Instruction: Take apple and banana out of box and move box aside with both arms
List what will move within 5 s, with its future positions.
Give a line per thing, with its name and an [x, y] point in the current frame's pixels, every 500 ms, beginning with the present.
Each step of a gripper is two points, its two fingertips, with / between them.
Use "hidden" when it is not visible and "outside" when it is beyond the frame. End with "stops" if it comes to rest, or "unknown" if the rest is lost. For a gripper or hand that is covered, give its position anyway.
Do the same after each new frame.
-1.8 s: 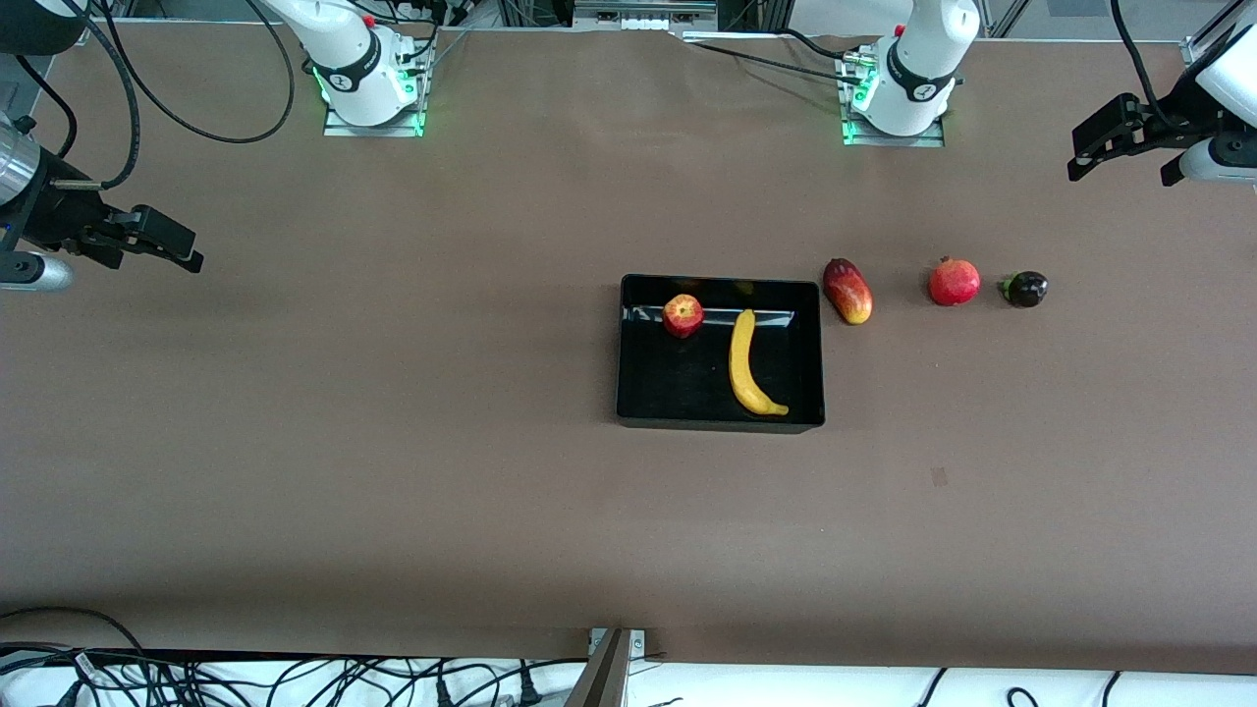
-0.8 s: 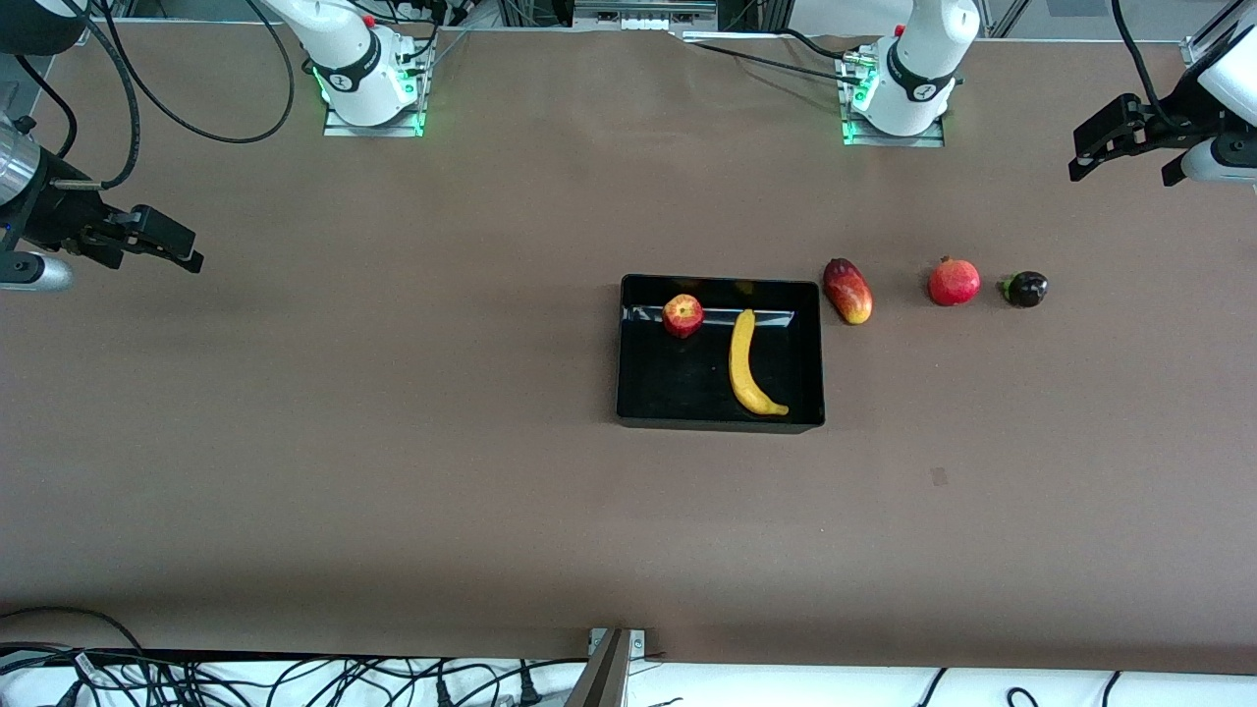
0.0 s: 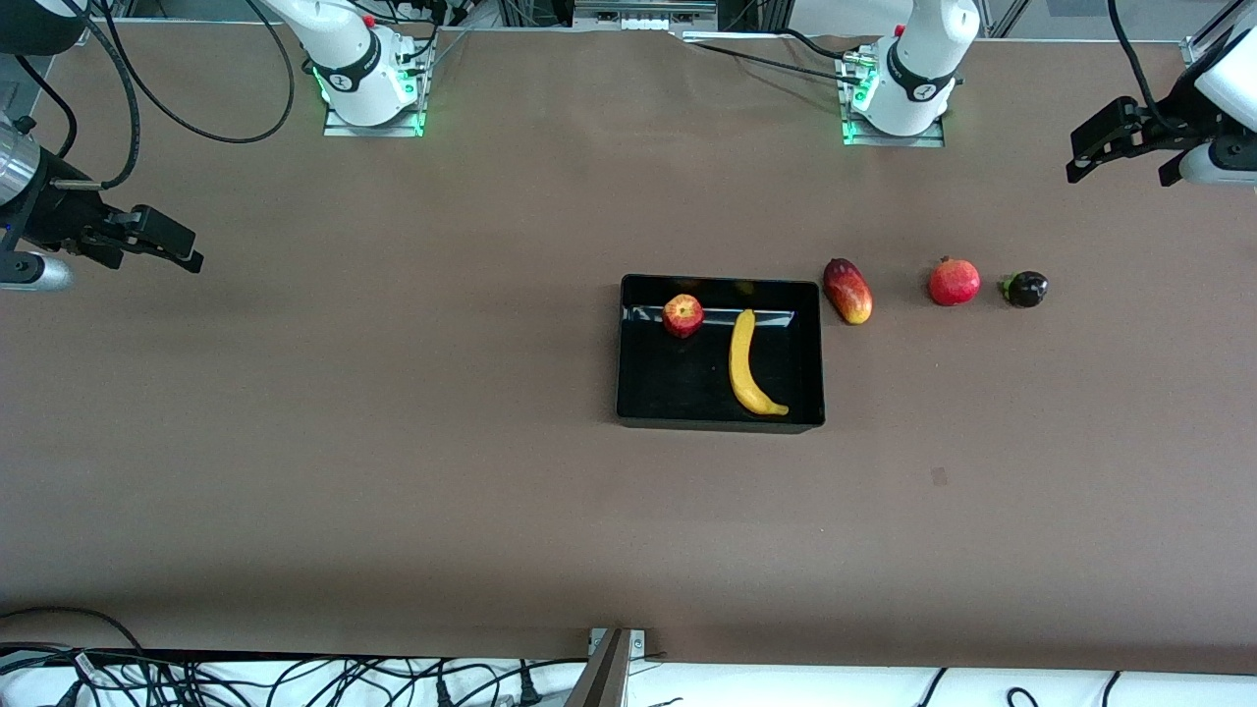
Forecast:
red-yellow apple: [683, 314] [683, 314] [683, 314] [683, 314] [683, 314] hidden hidden hidden hidden hidden [833, 336]
robot's left gripper: [1072, 176]/[1158, 179] [964, 237]/[1039, 226] [818, 315]/[878, 294] [740, 358]/[789, 328] [680, 353]/[722, 321] [668, 337]/[708, 307] [660, 328]/[700, 298] [666, 325]/[694, 303] [667, 326]/[694, 304] [702, 340]/[732, 318] [805, 341]/[842, 323]

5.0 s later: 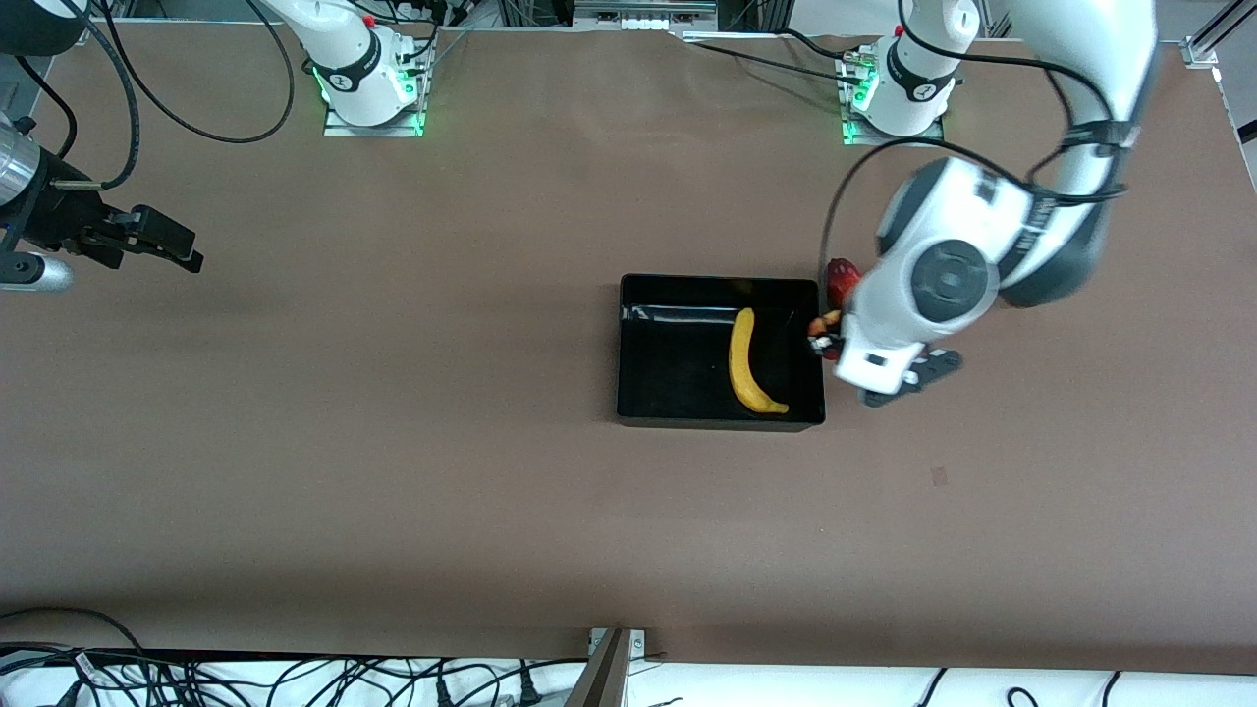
red-yellow apple: [833, 336] [931, 392] [982, 435] [984, 453] stops
yellow banana: [750, 367] [750, 367] [750, 367] [750, 367] [750, 367] [750, 367] [750, 367] [750, 367] [750, 366] [742, 356] [819, 355]
robot's left gripper: [818, 342]/[856, 325] [969, 387]/[1011, 377] [969, 442]/[1007, 436] [974, 458]/[1011, 452] [964, 441]/[1021, 433] [853, 404]/[905, 377] [745, 390]/[791, 362] [724, 380]/[768, 354] [720, 383]/[762, 357] [726, 380]/[748, 367] [751, 369]/[768, 359]

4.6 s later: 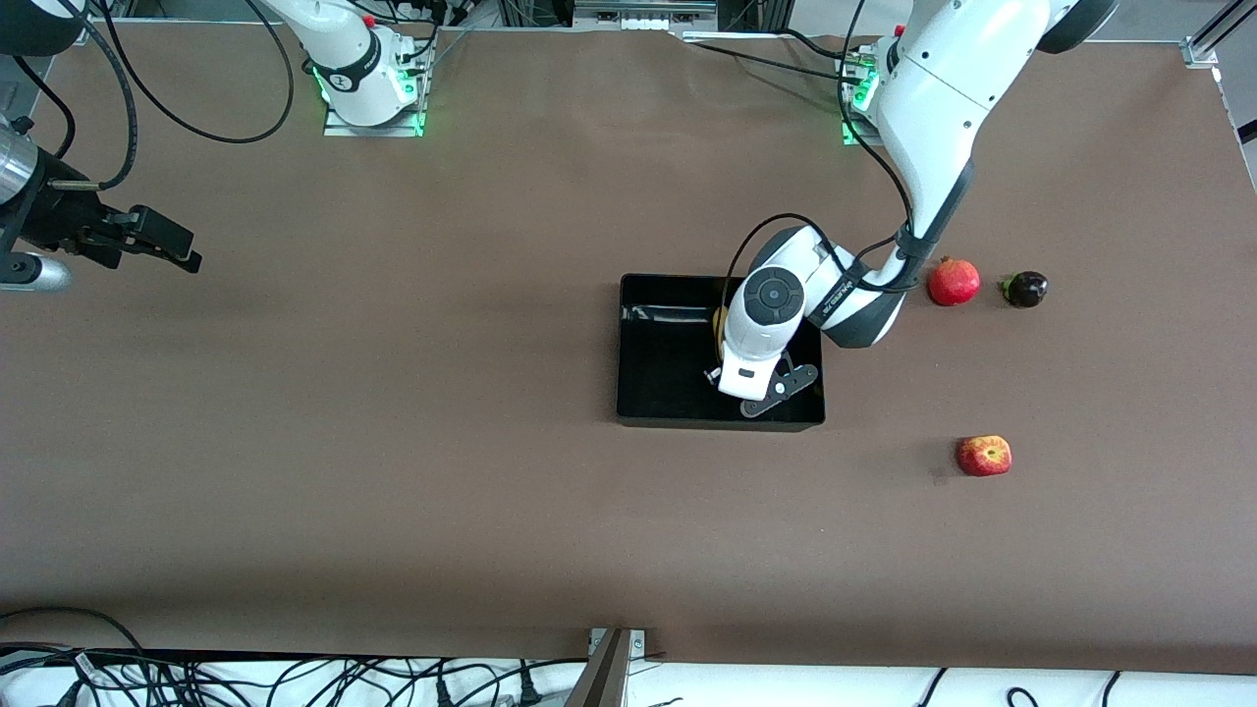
yellow banana: [740, 353] [849, 355] [957, 357] [1069, 406] [1083, 454] [1073, 466] [1067, 470] stops
black rectangular box: [721, 353] [723, 353] [726, 353] [727, 353] [727, 353] [727, 353] [727, 353] [724, 353] [719, 353] [597, 385] [392, 378]
robot's left gripper: [727, 378]/[743, 368] [772, 364]/[790, 354] [914, 365]/[937, 362] [1059, 409]/[1082, 413] [1056, 456]/[1077, 461] [1041, 469]/[1062, 473] [1036, 472]/[1077, 481] [1098, 424]/[1167, 437] [1115, 325]/[1195, 343] [1074, 196]/[1161, 218] [1048, 160]/[1137, 175]
robot's right gripper: [121, 262]/[194, 265] [121, 261]/[194, 265] [128, 264]/[201, 268] [267, 292]/[332, 285] [447, 315]/[508, 305] [560, 336]/[615, 327] [593, 342]/[646, 335] [610, 346]/[637, 342] [617, 354]/[619, 354] [480, 379]/[483, 379] [277, 378]/[280, 378]

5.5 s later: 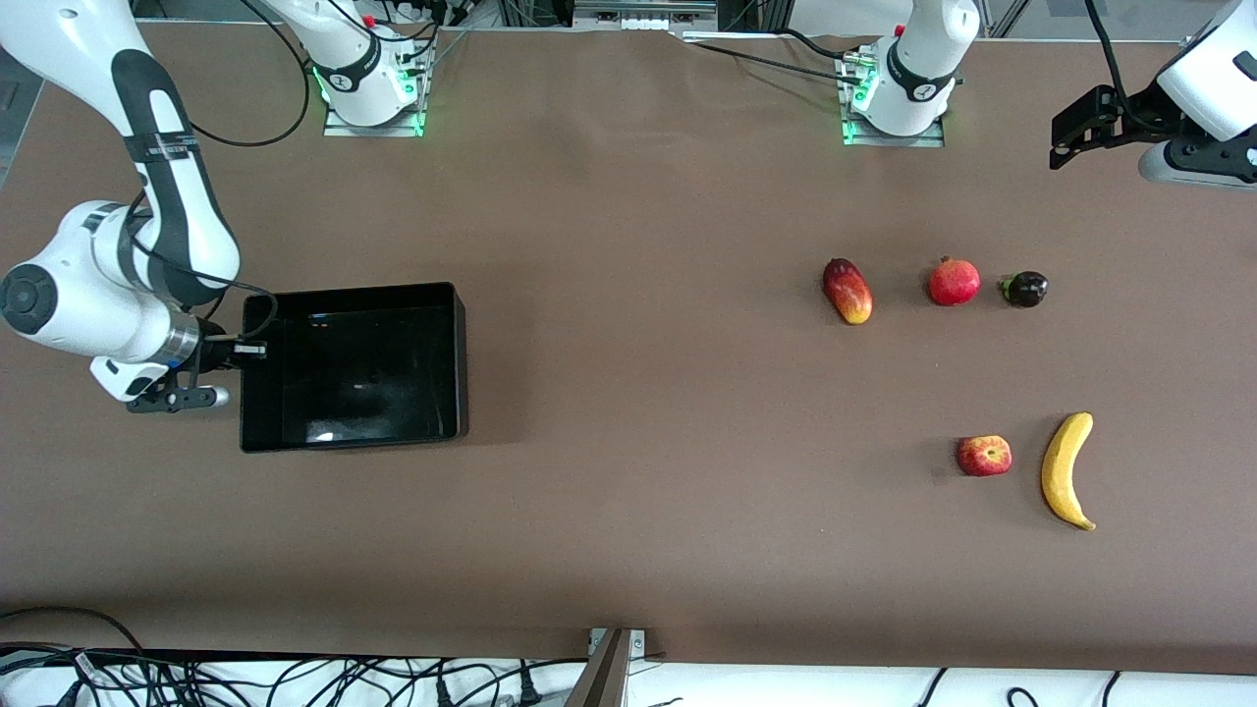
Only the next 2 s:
robot's right gripper: [262, 366]/[264, 365] [275, 354]/[277, 354] [241, 360]/[278, 356] [174, 340]/[237, 328] [132, 309]/[200, 296]

